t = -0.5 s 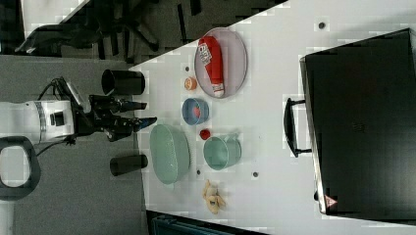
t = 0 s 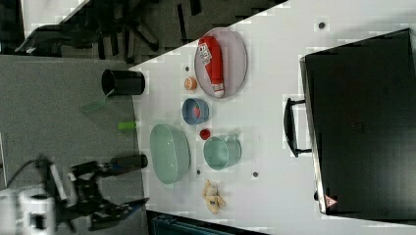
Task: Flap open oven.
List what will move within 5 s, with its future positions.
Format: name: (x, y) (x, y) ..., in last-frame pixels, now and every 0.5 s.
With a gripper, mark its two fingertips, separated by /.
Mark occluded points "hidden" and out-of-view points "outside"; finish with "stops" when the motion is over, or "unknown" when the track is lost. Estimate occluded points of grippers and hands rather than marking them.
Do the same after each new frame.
oven door with black handle: (310, 128) (310, 128) (310, 128) (310, 128) (310, 128) (310, 128) (310, 128) (310, 128) (307, 127) (303, 126) (300, 126)
black two-finger gripper: (149, 199)/(135, 167) (156, 188)/(147, 168) (163, 177)/(159, 169) (198, 163)/(194, 159) (240, 148)/(235, 144) (278, 135)/(272, 133) (298, 133)/(292, 132) (309, 131)/(302, 131) (304, 129)/(298, 130) (295, 127)/(291, 128) (290, 128)/(286, 129)

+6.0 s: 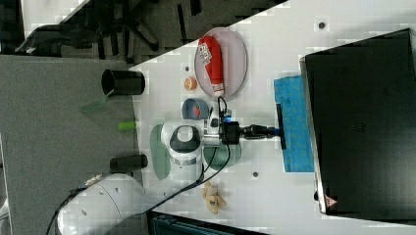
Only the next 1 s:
black two-finger gripper: (281, 132)/(276, 131) (251, 129)/(247, 126) (228, 127)/(226, 123)

